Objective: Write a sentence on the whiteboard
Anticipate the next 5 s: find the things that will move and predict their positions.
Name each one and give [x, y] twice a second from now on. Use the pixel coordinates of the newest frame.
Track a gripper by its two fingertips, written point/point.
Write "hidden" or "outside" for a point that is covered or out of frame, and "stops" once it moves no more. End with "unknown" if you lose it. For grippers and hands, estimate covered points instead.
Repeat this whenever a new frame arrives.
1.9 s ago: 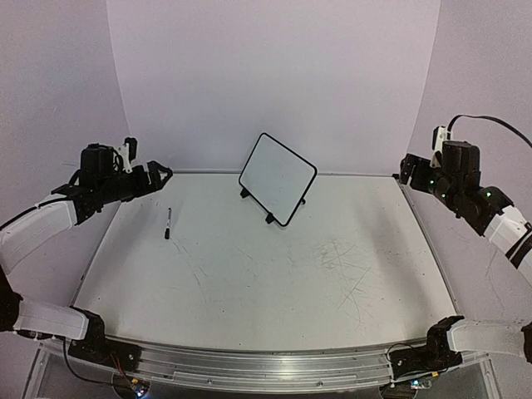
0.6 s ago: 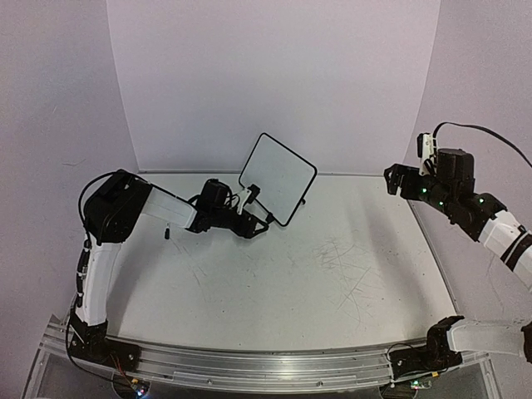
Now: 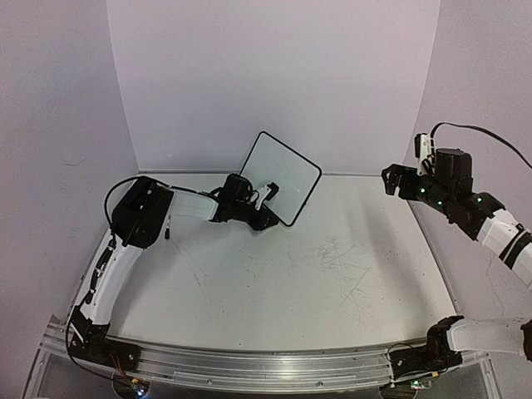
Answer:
black-framed whiteboard: [280, 178] [277, 180] [283, 201] [284, 202] [284, 202] [284, 202] [284, 202] [279, 203] [270, 214] stops
left gripper: [278, 221]/[277, 218] [279, 224]/[277, 221] [301, 249]/[297, 247] [270, 232]/[270, 229] [240, 214]/[243, 212] [219, 209]/[225, 206] [209, 206]/[215, 203] [207, 206]/[213, 203] [218, 213]/[222, 211] [217, 212]/[222, 209] [213, 222]/[217, 219]
right gripper: [386, 173]/[382, 172] [373, 179]/[369, 178] [359, 200]/[356, 199] [327, 222]/[330, 219] [295, 243]/[304, 239] [283, 251]/[297, 246] [287, 251]/[298, 247] [293, 249]/[298, 248] [293, 255]/[298, 254] [299, 252]/[305, 249] [299, 247]/[308, 243]

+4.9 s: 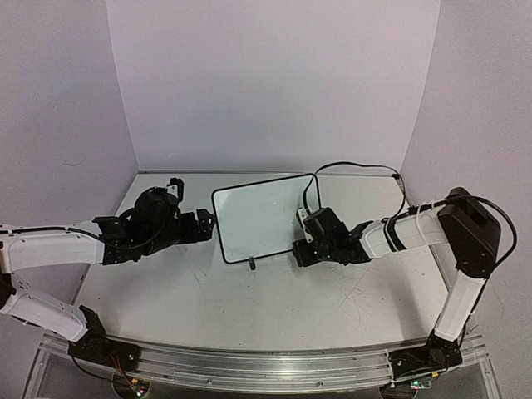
white marker pen: hidden hidden hidden hidden hidden hidden [167, 217] [161, 199] [179, 194] [218, 200] [258, 206]
dark marker cap: hidden hidden hidden hidden hidden hidden [166, 230] [159, 215] [175, 212] [210, 219] [245, 227]
left gripper: [211, 221]/[215, 218] [220, 227]/[224, 223] [227, 230]/[230, 226] [222, 224]/[226, 220] [202, 219]/[209, 216] [179, 226]/[190, 224] [159, 228]/[173, 228] [156, 212]/[163, 212] [175, 208]/[179, 207] [213, 213]/[216, 211] [251, 219]/[253, 215]
right gripper: [296, 252]/[307, 247] [312, 229]/[313, 226] [321, 216]/[316, 213] [319, 217]/[315, 214] [319, 213]/[315, 211] [326, 203]/[322, 201] [329, 196]/[325, 194] [321, 198]/[317, 197] [308, 199]/[304, 197] [290, 199]/[288, 197] [273, 199]/[273, 196]

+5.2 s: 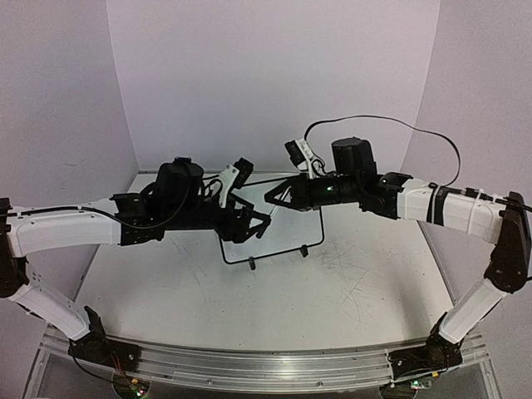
white marker pen: [276, 209] [280, 196] [278, 190] [274, 188] [271, 185] [271, 186] [271, 187] [273, 186] [274, 186] [312, 171] [361, 158]
dark marker cap: [262, 230] [263, 219] [259, 215] [253, 213] [248, 211] [248, 211] [247, 211] [248, 210] [248, 210] hidden hidden
left gripper: [269, 222]/[270, 217] [265, 236]/[266, 229] [262, 232]/[262, 226] [259, 222]/[260, 217] [257, 214]/[258, 209] [255, 213]/[257, 208] [254, 214]/[255, 209] [255, 213]/[256, 208] [256, 212]/[257, 207] [233, 218]/[234, 213] [187, 243]/[189, 239]
right gripper: [265, 199]/[265, 195] [268, 186]/[268, 182] [268, 186]/[268, 182] [268, 190]/[268, 187] [266, 196]/[266, 192] [256, 202]/[256, 198] [255, 202]/[256, 198] [257, 202]/[257, 197] [258, 201]/[258, 197] [298, 181]/[298, 177] [349, 165]/[349, 161]

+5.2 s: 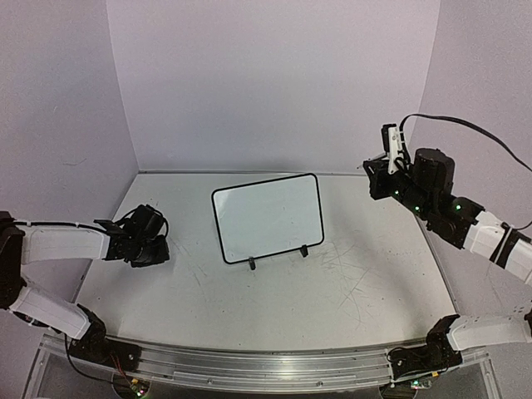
white marker pen: [376, 158] [369, 164] [361, 171] [357, 175] [353, 177] [356, 174] [302, 174] [255, 174] [244, 180] [233, 188] [234, 186]
left gripper: [165, 260]/[168, 258] [166, 258]/[171, 255] [167, 255]/[175, 251] [186, 232]/[189, 227] [205, 242]/[207, 238] [213, 239]/[214, 235] [214, 235]/[215, 230] [216, 230]/[217, 225] [221, 228]/[221, 224] [224, 227]/[225, 223] [226, 225]/[227, 222]
right gripper: [364, 165]/[363, 162] [357, 171]/[357, 168] [349, 178]/[349, 175] [344, 182]/[344, 178] [340, 185]/[341, 181] [342, 181]/[343, 178] [290, 183]/[291, 179] [244, 183]/[245, 179] [233, 189]/[235, 186] [223, 198]/[225, 194] [225, 196]/[226, 193]

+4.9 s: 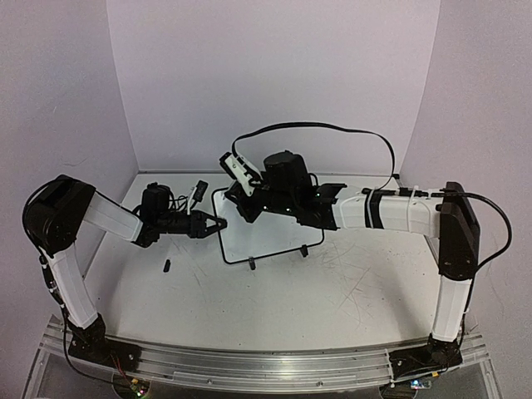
white marker pen: [234, 186] [236, 183] [237, 180] [237, 179] [234, 183] [235, 187] [235, 187] [234, 189] [234, 189] [234, 194] [234, 202]
right gripper: [224, 196]/[226, 193] [225, 192]/[227, 189] [226, 188]/[229, 184] [226, 186]/[229, 183] [224, 191]/[226, 188] [225, 195]/[228, 191] [225, 195]/[228, 191] [224, 196]/[227, 193] [224, 196]/[227, 193] [225, 202]/[227, 198] [225, 210]/[228, 207]

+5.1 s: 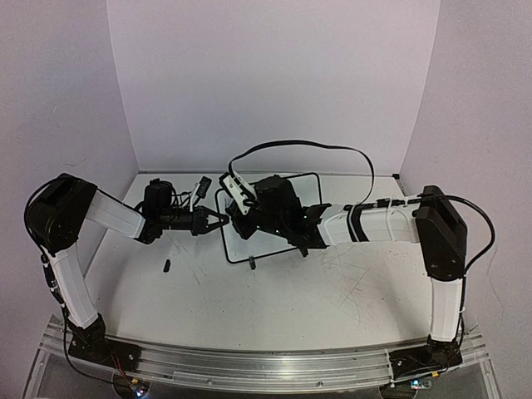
white marker pen: [234, 203] [234, 196] [235, 189] [235, 185] [235, 187] [236, 186] [238, 186] [240, 189] [238, 190] [240, 190] [249, 190]
right gripper: [225, 211]/[228, 208] [225, 204]/[227, 201] [225, 196]/[227, 193] [225, 193]/[227, 189] [225, 195]/[227, 191] [226, 193]/[229, 190] [229, 193]/[231, 190] [231, 196]/[233, 192] [229, 197]/[231, 194] [231, 198]/[233, 195] [239, 199]/[242, 195]

